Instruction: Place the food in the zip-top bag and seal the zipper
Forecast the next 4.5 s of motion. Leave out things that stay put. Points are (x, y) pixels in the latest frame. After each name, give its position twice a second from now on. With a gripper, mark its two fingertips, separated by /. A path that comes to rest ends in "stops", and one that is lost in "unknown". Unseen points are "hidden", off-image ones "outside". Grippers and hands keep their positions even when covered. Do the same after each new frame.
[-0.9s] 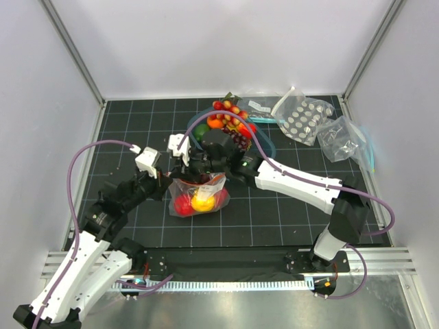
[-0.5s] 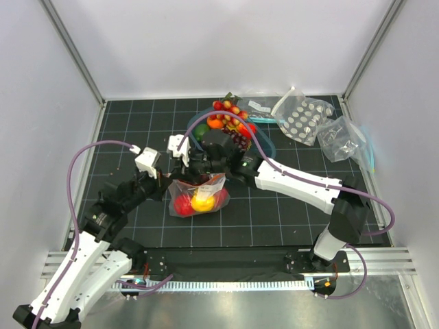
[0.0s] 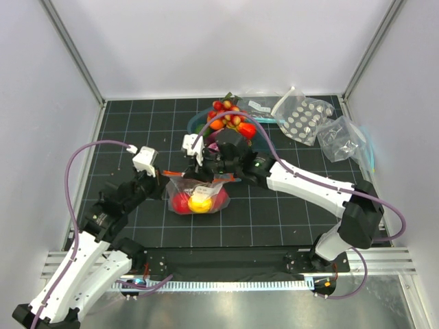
clear zip-top bag with fruit: (199, 193) (196, 191) (196, 191) (198, 193) (202, 193) (210, 188) (217, 182) stops
robot's left gripper: (168, 177)/(168, 177) (162, 175)/(162, 175) (156, 176)/(157, 176) (154, 176)/(155, 176) (167, 175)/(168, 176) (180, 160)/(182, 160) (168, 152)/(190, 153) (141, 157)/(167, 157) (141, 177)/(165, 184) (150, 178)/(172, 189)
robot's right gripper: (185, 175)/(185, 173) (201, 175)/(202, 173) (221, 178)/(222, 176) (231, 180)/(232, 178) (241, 182)/(242, 180) (255, 168)/(256, 167) (251, 157)/(263, 149) (280, 137)/(307, 134) (306, 150)/(331, 146) (297, 152)/(323, 146)

